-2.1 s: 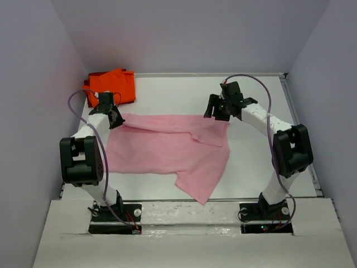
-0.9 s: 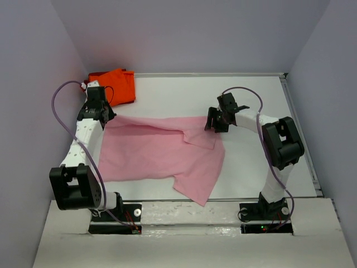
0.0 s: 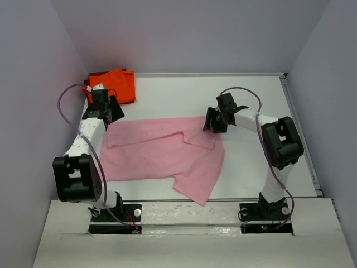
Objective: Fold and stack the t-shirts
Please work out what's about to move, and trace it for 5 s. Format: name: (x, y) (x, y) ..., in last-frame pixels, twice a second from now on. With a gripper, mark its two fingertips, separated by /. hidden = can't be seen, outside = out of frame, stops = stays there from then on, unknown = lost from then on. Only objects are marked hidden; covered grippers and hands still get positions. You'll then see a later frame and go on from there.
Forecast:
pink t-shirt: (165, 154) (165, 154) (167, 151) (174, 146) (178, 141) (180, 141) (181, 141) (183, 137) (187, 131) (190, 125) (190, 125)
robot's left gripper: (108, 120)/(120, 115) (122, 134)/(132, 130) (123, 132)/(133, 128) (132, 126)/(142, 122) (138, 119)/(149, 116) (140, 118)/(151, 116) (141, 118)/(152, 115) (142, 118)/(152, 115) (145, 112)/(155, 108) (147, 106)/(157, 103) (141, 94)/(152, 91)
robot's right gripper: (203, 130)/(212, 132) (194, 130)/(203, 131) (203, 126)/(212, 127) (218, 112)/(227, 115) (221, 108)/(230, 111) (223, 98)/(233, 101) (212, 117)/(220, 120) (213, 117)/(221, 119) (218, 107)/(227, 109) (222, 102)/(231, 105) (227, 94)/(236, 98)

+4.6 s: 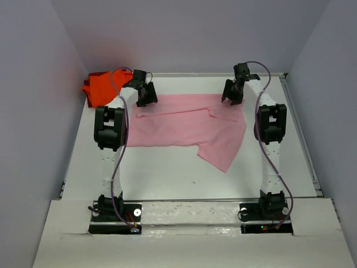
robot's left gripper: (146, 105)/(156, 102) (138, 98)/(149, 95) (138, 138)/(149, 133) (129, 143)/(141, 137) (130, 146)/(143, 140) (132, 142)/(144, 137) (134, 140)/(146, 135) (134, 140)/(146, 135) (126, 148)/(139, 142) (122, 147)/(135, 141) (129, 142)/(131, 141)
robot's right gripper: (222, 101)/(231, 104) (230, 97)/(240, 101) (224, 152)/(234, 154) (222, 154)/(232, 156) (219, 163)/(229, 166) (219, 172)/(228, 174) (220, 168)/(229, 171) (224, 169)/(224, 169) (224, 168)/(224, 168) stops

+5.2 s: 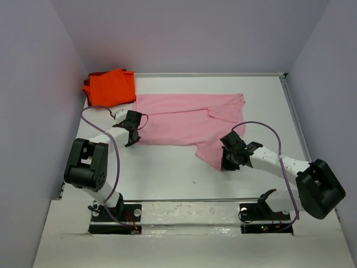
pink t-shirt: (190, 125) (190, 125) (190, 125) (190, 125) (190, 124) (190, 122) (190, 120) (190, 118) (190, 116) stops
robot's left gripper: (128, 142)/(131, 141) (122, 141)/(131, 136) (121, 141)/(129, 137) (128, 141)/(128, 141) (130, 144)/(130, 144) (130, 143)/(130, 143) (125, 131)/(125, 131) (128, 129)/(128, 129) (131, 119)/(131, 119) (133, 112)/(133, 112) (128, 105)/(138, 102)
robot's right gripper: (221, 169)/(221, 169) (221, 169)/(221, 169) (221, 170)/(221, 170) (220, 170)/(220, 170) (224, 163)/(224, 163) (231, 142)/(231, 142) (235, 135)/(235, 135) (236, 122)/(236, 122) (241, 115)/(241, 115) (241, 106)/(241, 106) (236, 109)/(236, 109)

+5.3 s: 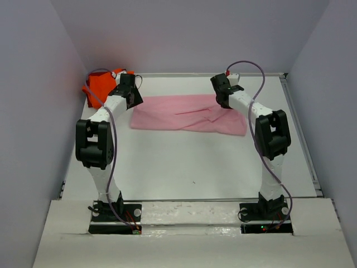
pink t-shirt: (190, 113) (194, 111) (196, 110) stops
robot's left gripper: (128, 106)/(138, 102) (131, 99)/(141, 95) (135, 100)/(145, 96) (139, 100)/(149, 96) (140, 100)/(149, 96) (140, 100)/(149, 96) (141, 100)/(150, 96) (140, 100)/(149, 96) (140, 100)/(149, 96) (148, 106)/(156, 102) (152, 115)/(160, 111)
robot's right gripper: (234, 105)/(234, 105) (239, 97)/(239, 97) (236, 94)/(241, 94) (227, 96)/(239, 97) (213, 107)/(223, 108) (209, 111)/(219, 112) (211, 108)/(215, 109) (208, 100)/(213, 101) (206, 96)/(214, 97) (213, 98)/(223, 99) (220, 113)/(230, 114)

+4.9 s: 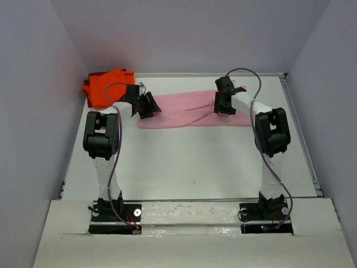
pink t-shirt: (196, 109) (197, 110) (198, 119) (196, 125) (191, 129) (190, 130) (190, 130) (190, 130) (192, 131) (197, 134) (203, 139)
robot's left gripper: (153, 115)/(161, 110) (154, 119)/(163, 116) (164, 143)/(173, 140) (177, 157)/(186, 155) (190, 167)/(200, 165) (201, 102)/(212, 101) (142, 102)/(152, 97) (145, 110)/(153, 105) stops
robot's right gripper: (219, 113)/(229, 114) (226, 111)/(236, 113) (219, 104)/(228, 106) (207, 103)/(215, 105) (196, 100)/(204, 103) (201, 81)/(212, 83) (179, 147)/(190, 144) (158, 166)/(169, 160) (160, 172)/(171, 167) (175, 180)/(186, 175) (192, 183)/(205, 180)

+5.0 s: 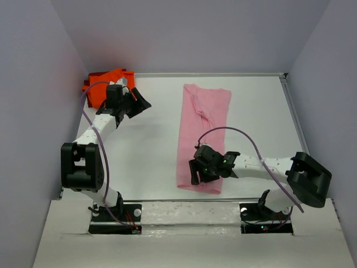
pink t-shirt: (203, 139) (208, 143) (209, 143) (208, 142) (207, 138) (200, 132) stops
robot's left gripper: (142, 110)/(151, 105) (143, 111)/(152, 106) (153, 113)/(162, 110) (155, 116)/(165, 112) (155, 116)/(165, 113) (156, 116)/(166, 113) (164, 124)/(173, 121) (176, 152)/(184, 148) (186, 166)/(195, 163) (194, 175)/(204, 173) (198, 182)/(208, 180)
robot's right gripper: (192, 183)/(205, 180) (200, 175)/(214, 171) (204, 136)/(218, 135) (200, 111)/(213, 110) (194, 108)/(206, 108) (184, 101)/(194, 102) (199, 104)/(211, 105) (218, 146)/(231, 149) (220, 152)/(236, 157) (224, 164)/(239, 172) (225, 167)/(240, 175)

